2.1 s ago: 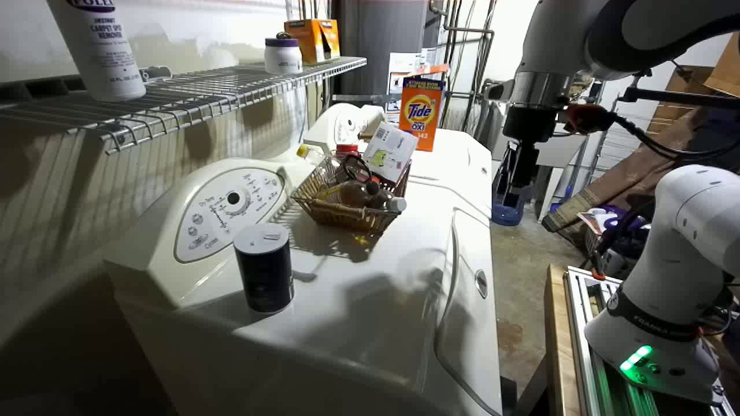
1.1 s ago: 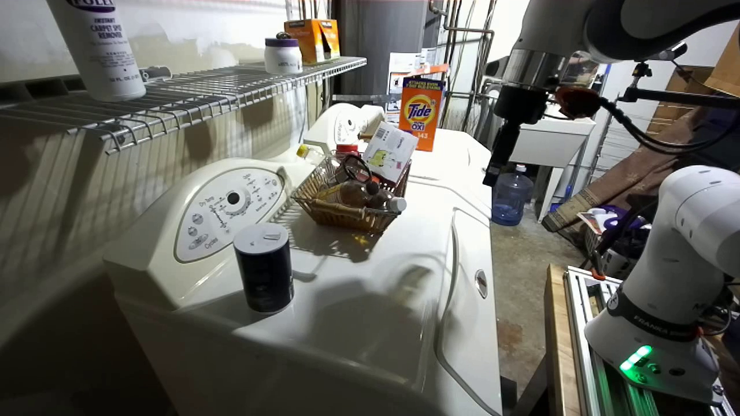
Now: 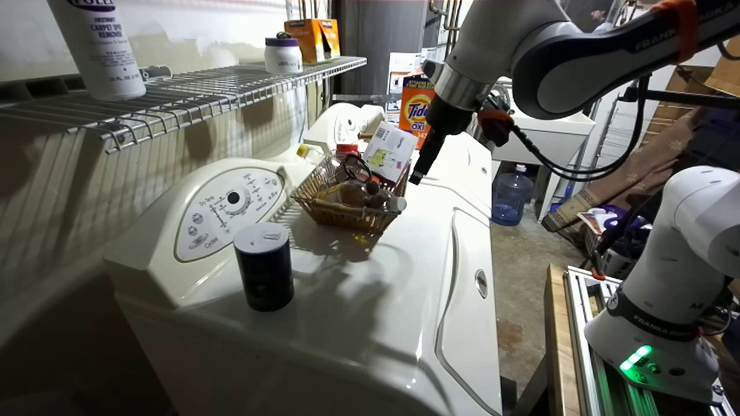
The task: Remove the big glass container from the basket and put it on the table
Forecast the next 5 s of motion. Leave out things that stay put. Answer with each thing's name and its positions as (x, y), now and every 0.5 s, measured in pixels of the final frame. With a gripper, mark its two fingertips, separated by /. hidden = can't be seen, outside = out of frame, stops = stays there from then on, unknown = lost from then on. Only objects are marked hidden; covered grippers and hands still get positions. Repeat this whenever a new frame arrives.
large glass bottle of amber liquid: (346, 195) (346, 195) (346, 195) (345, 194) (348, 192) (353, 186) (358, 178) (362, 168) (367, 158) (374, 153) (384, 153)
gripper: (422, 160)/(413, 181) (395, 167)/(386, 188) (374, 183)/(367, 197) (368, 183)/(364, 191) (373, 177)/(368, 184) (374, 155)/(369, 162) (370, 140)/(365, 148) (368, 128)/(363, 135) (368, 117)/(363, 124) (370, 102)/(365, 109) (380, 103)/(376, 111)

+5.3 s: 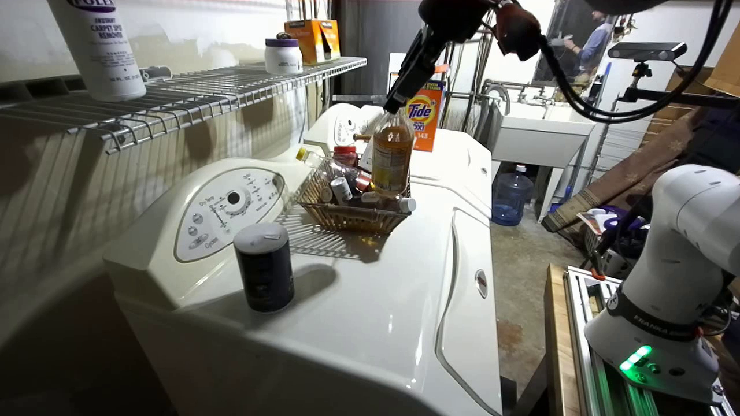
large glass bottle of amber liquid: (391, 153) (411, 171) (414, 183) (413, 187) (412, 201) (387, 223) (359, 240) (354, 256) (349, 270) (342, 268) (340, 269)
gripper: (391, 99)/(389, 108) (412, 114)/(418, 125) (414, 126)/(427, 136) (412, 131)/(426, 140) (411, 148)/(425, 157) (385, 169)/(399, 180) (358, 191)/(375, 202) (355, 217)/(374, 225) (347, 225)/(366, 233) (330, 219)/(358, 231) (324, 192)/(378, 211)

